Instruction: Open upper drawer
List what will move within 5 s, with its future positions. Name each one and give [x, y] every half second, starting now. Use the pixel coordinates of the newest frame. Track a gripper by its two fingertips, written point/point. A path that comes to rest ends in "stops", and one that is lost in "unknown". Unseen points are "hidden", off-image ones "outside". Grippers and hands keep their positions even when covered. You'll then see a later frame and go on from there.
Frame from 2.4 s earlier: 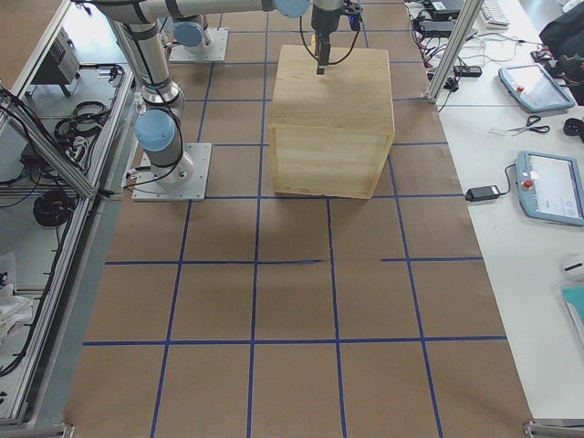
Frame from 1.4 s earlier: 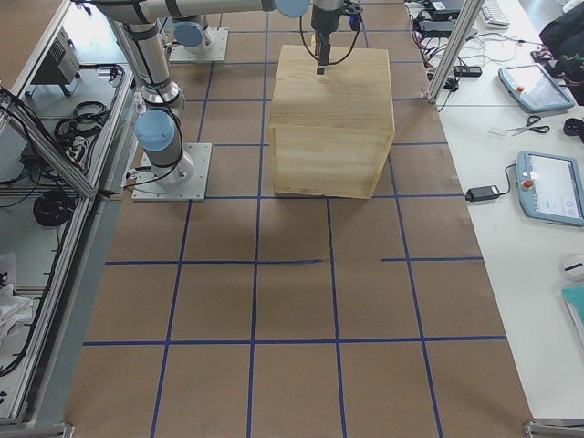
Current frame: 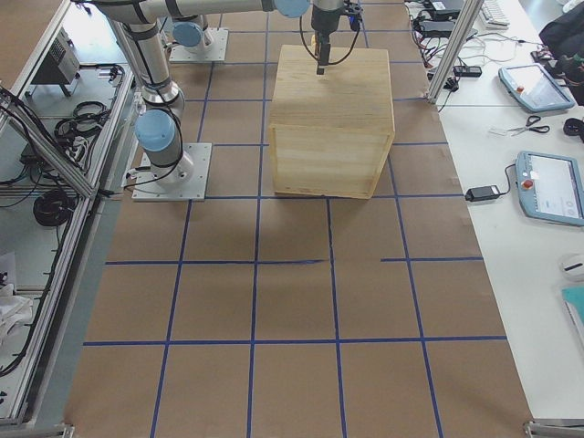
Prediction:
robot's left gripper: outside outside [329, 5]/[334, 15] [333, 29]/[339, 37] [334, 46]/[338, 53] [333, 51]/[335, 58] [332, 55]/[333, 60] [332, 59]/[332, 64] stops

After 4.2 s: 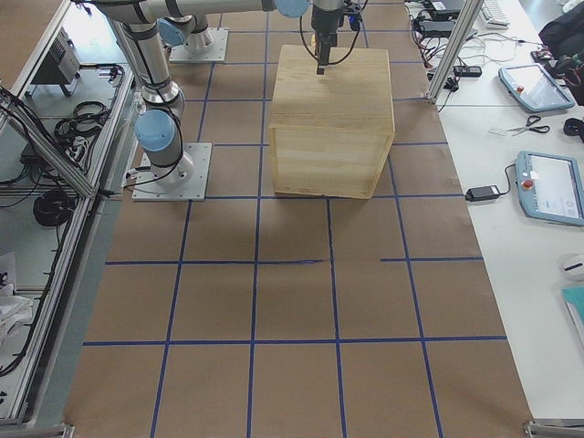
wooden upper drawer: hidden hidden hidden hidden hidden hidden [332, 85] [332, 81] [333, 78] [333, 75] [333, 72]
robot's left gripper: [332, 62]/[333, 67] [333, 61]/[333, 67] [335, 59]/[334, 66] [335, 55]/[334, 63] [336, 53]/[335, 62] [338, 51]/[336, 60] [340, 48]/[338, 57] [341, 45]/[339, 55] [343, 43]/[340, 52] [344, 40]/[343, 49] [346, 37]/[345, 46]

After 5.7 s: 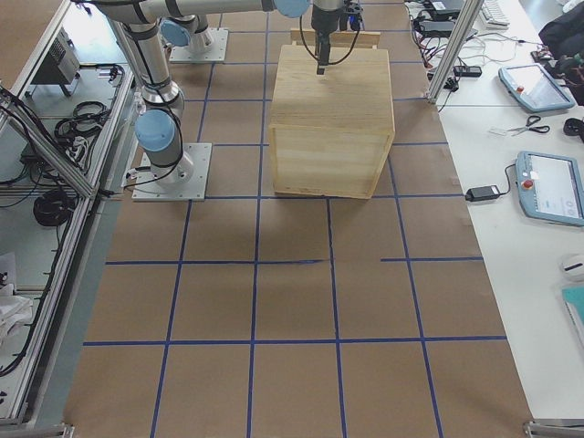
robot's left gripper: [348, 32]/[347, 42] [349, 27]/[348, 36] [348, 27]/[347, 36] [347, 30]/[346, 38] [346, 33]/[345, 42] [346, 35]/[345, 44] [346, 36]/[345, 45] [347, 34]/[345, 43] [348, 32]/[346, 41] [346, 24]/[344, 34] outside/[340, 9]

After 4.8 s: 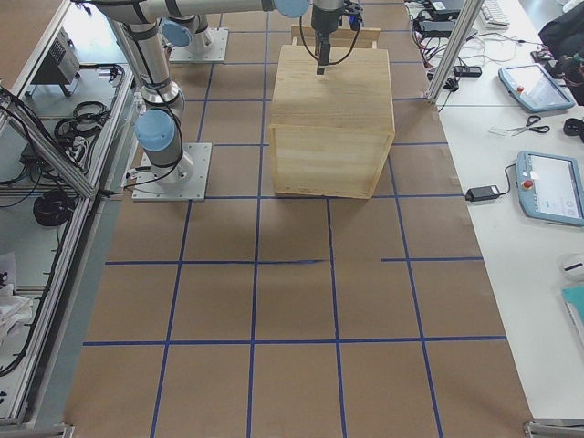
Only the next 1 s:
robot's left gripper: [343, 14]/[342, 25] outside outside

